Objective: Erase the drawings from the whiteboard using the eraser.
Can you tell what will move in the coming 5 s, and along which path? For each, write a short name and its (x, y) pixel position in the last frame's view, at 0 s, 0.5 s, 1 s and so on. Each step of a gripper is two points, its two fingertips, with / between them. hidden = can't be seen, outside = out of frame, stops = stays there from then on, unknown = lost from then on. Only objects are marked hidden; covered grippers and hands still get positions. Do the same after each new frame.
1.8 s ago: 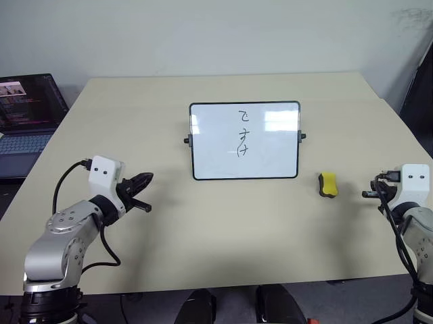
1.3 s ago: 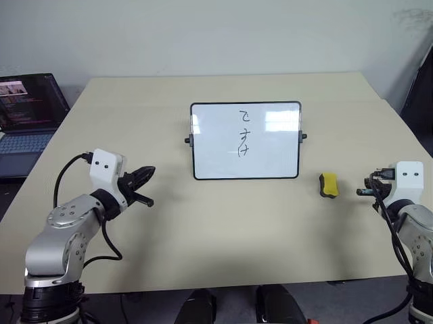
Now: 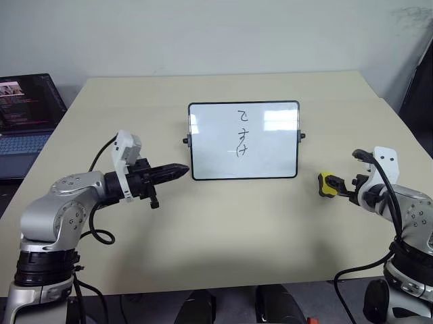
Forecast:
yellow and black eraser: (328, 185) (328, 185) (328, 185) (328, 185) (328, 185) (328, 185) (329, 185) (336, 175) (315, 144) (292, 113) (263, 110)
left gripper: (188, 167)/(189, 169) (191, 169)/(196, 184) (191, 166)/(198, 189) (191, 164)/(200, 187) (191, 162)/(201, 186) (191, 161)/(201, 185) (191, 161)/(202, 185) (191, 157)/(203, 180) (197, 152)/(214, 172) (204, 148)/(226, 165) (203, 149)/(225, 164)
right gripper: (326, 178)/(357, 178) (325, 178)/(355, 177) (318, 179)/(348, 177) (315, 180)/(343, 177) (317, 180)/(344, 177) (318, 180)/(343, 177) (320, 180)/(341, 178) (328, 172)/(344, 170) (307, 143)/(322, 138) (283, 113)/(299, 107) (256, 112)/(270, 104)

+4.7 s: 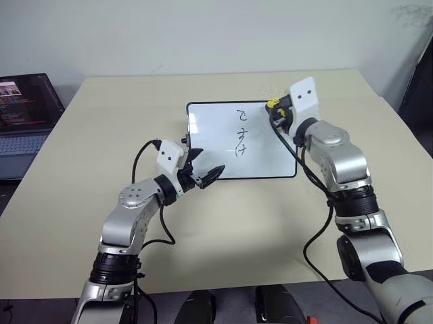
yellow and black eraser: (277, 112) (257, 109) (252, 111) (250, 113) (249, 115) (248, 109) (231, 105) (236, 111) (243, 117) (257, 123) (273, 122)
right gripper: (270, 113)/(285, 106) (250, 112)/(264, 103) (246, 113)/(259, 104) (244, 116)/(258, 107) (243, 118)/(256, 109) (242, 112)/(255, 103) (225, 108)/(238, 99) (229, 114)/(242, 105) (237, 120)/(250, 110) (251, 126)/(263, 117) (266, 124)/(281, 116)

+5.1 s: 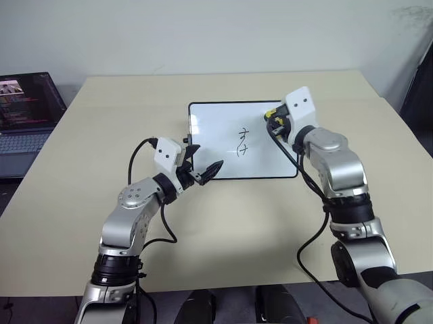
yellow and black eraser: (277, 122) (282, 141) (271, 138) (251, 127) (246, 129) (242, 133) (238, 144) (241, 142) (248, 134) (244, 144) (248, 142)
left gripper: (200, 145)/(223, 161) (197, 151)/(220, 166) stops
right gripper: (269, 123)/(284, 115) (274, 140)/(290, 135) (263, 138)/(278, 132) (244, 130)/(258, 121) (240, 132)/(253, 123) (235, 136)/(248, 127) (232, 148)/(245, 138) (235, 145)/(248, 136) (242, 137)/(254, 128) (238, 147)/(251, 138) (242, 146)/(255, 136)

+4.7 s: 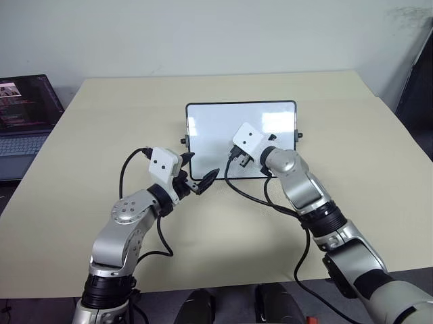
yellow and black eraser: (243, 150) (252, 137) (254, 136) (252, 141) (248, 146) (246, 149) (252, 146) (260, 141) (270, 142) (275, 158) (270, 144)
left gripper: (195, 153)/(219, 168) (197, 151)/(221, 166) (198, 151)/(222, 167) (196, 152)/(221, 167) (196, 152)/(221, 167) (196, 152)/(221, 167) (197, 154)/(222, 169) (199, 156)/(223, 171) (200, 160)/(224, 176) stops
right gripper: (237, 153)/(250, 144) (246, 141)/(259, 131) (248, 139)/(261, 129) (246, 144)/(258, 134) (242, 149)/(255, 140) (240, 152)/(253, 143) (246, 148)/(259, 140) (253, 143)/(268, 135) (262, 144)/(277, 136) (268, 159)/(283, 153) (263, 146)/(278, 139)

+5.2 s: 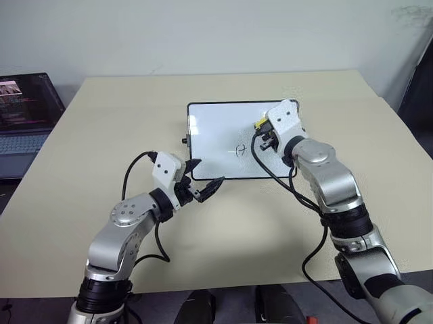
yellow and black eraser: (266, 131) (244, 142) (244, 144) (243, 151) (235, 161) (251, 126) (251, 148) (248, 161) (251, 160) (255, 149) (242, 158)
right gripper: (259, 134)/(273, 126) (237, 145)/(250, 136) (238, 147)/(251, 138) (237, 155)/(250, 145) (231, 167)/(243, 157) (246, 131)/(259, 122) (245, 153)/(258, 144) (242, 166)/(255, 157) (246, 165)/(259, 156) (250, 155)/(262, 145) (236, 163)/(249, 154)

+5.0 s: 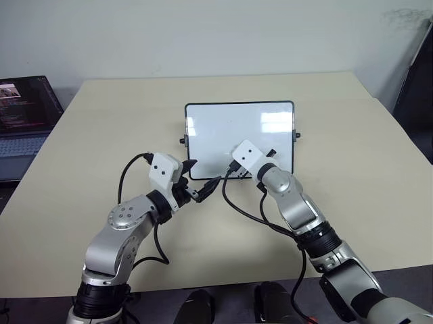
yellow and black eraser: (242, 158) (255, 151) (276, 162) (305, 173) (335, 183) (335, 187) (322, 187) (319, 188) stops
left gripper: (198, 160)/(221, 176) (197, 160)/(221, 176) (199, 162)/(222, 179) (215, 173)/(227, 197) (230, 185)/(232, 216) (237, 186)/(235, 218) (236, 186)/(235, 218) (234, 185)/(233, 217) (216, 185)/(220, 212) (171, 184)/(188, 200) (126, 183)/(157, 188)
right gripper: (236, 163)/(249, 154) (249, 155)/(263, 147) (268, 163)/(285, 158) (298, 172)/(314, 169) (328, 182)/(344, 180) (327, 186)/(343, 183) (314, 186)/(330, 184) (309, 185)/(330, 181) (311, 183)/(341, 179) (328, 183)/(360, 180) (345, 182)/(379, 182)

